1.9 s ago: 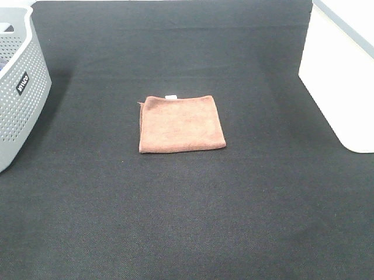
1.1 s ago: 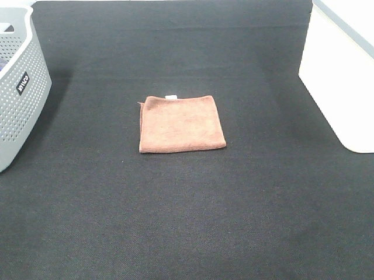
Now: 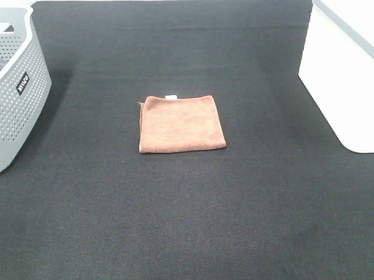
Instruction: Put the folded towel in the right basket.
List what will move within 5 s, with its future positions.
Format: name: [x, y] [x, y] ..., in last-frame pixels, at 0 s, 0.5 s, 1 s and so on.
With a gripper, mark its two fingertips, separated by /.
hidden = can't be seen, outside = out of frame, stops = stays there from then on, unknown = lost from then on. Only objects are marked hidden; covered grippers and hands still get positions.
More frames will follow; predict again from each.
black robot gripper: outside outside outside outside outside outside outside [238, 54]/[273, 59] [222, 102]/[252, 108] [208, 114]/[235, 121] [199, 120]/[221, 120]

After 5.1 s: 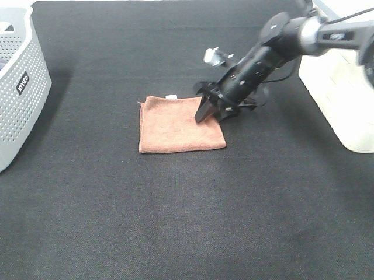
folded orange towel: [181, 125] [188, 112] [208, 73] [264, 34] [341, 12] [366, 21] hidden hidden hidden hidden hidden
black robot gripper: [198, 122]/[217, 120] [200, 103]/[206, 100] [211, 52]/[216, 50] outside outside outside outside outside outside outside outside

